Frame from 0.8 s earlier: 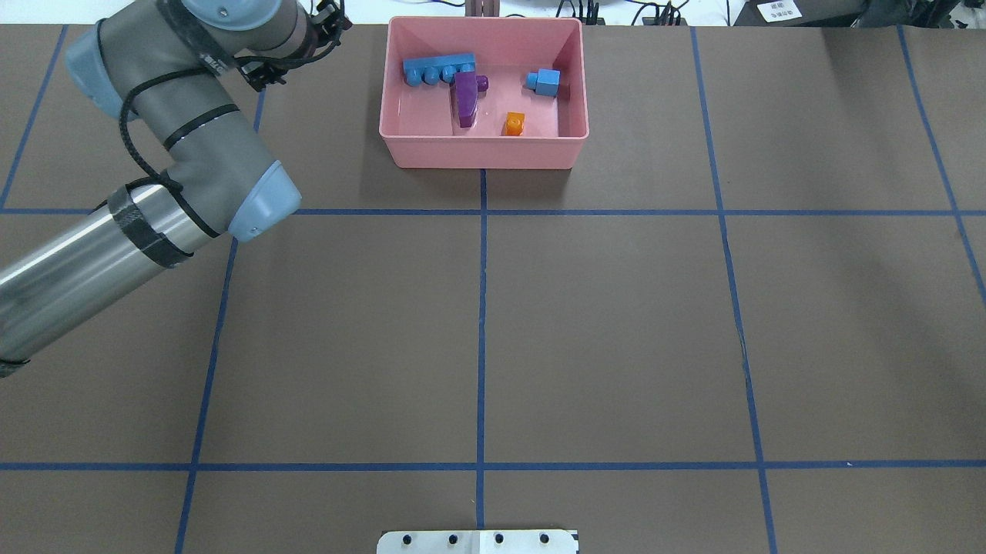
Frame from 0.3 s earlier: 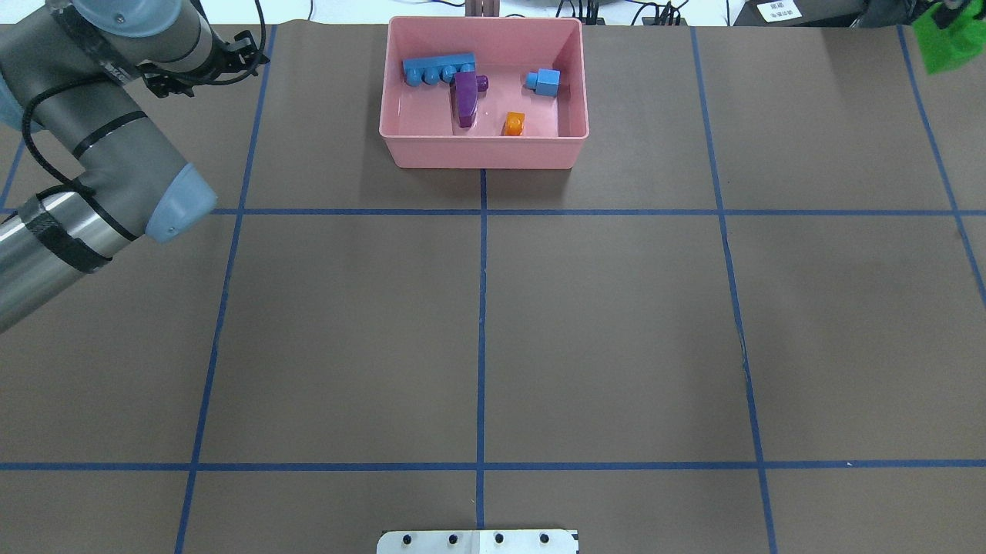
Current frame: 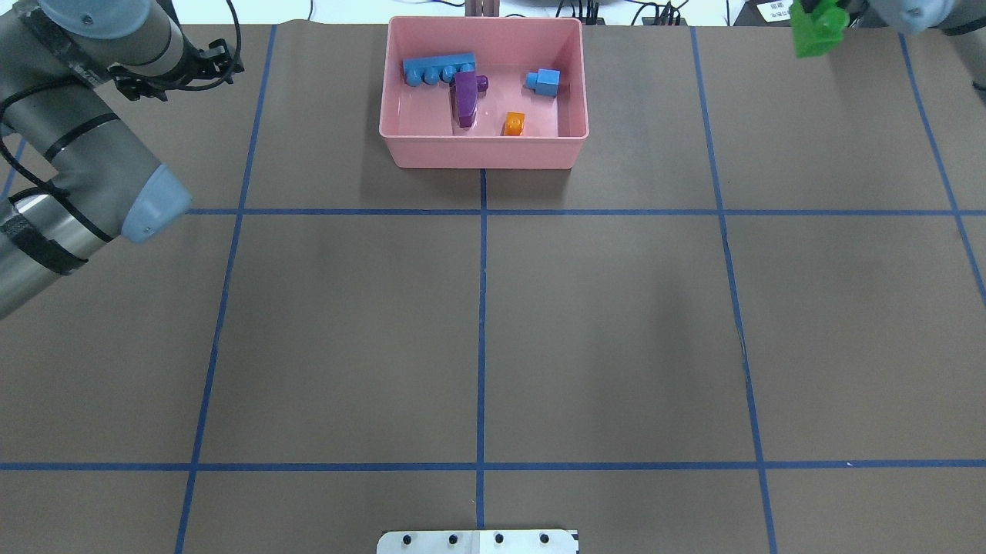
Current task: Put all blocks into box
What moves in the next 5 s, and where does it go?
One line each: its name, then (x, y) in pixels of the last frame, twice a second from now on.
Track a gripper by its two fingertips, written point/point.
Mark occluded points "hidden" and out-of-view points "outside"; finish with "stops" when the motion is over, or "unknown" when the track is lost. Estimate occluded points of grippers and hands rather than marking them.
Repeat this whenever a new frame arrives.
green block: (818, 28) (635, 36) (566, 35) (517, 46) (505, 83) (515, 92) stops
robot's left gripper: (159, 90)/(221, 76) (79, 105)/(146, 102) outside/(52, 137) outside/(9, 170) outside outside outside outside outside outside outside
robot's right gripper: (805, 8)/(832, 5) (616, 24)/(641, 25) (550, 16)/(572, 15) (501, 26)/(521, 24) (464, 16)/(516, 16) outside outside (862, 102)/(922, 91) (950, 142)/outside outside outside

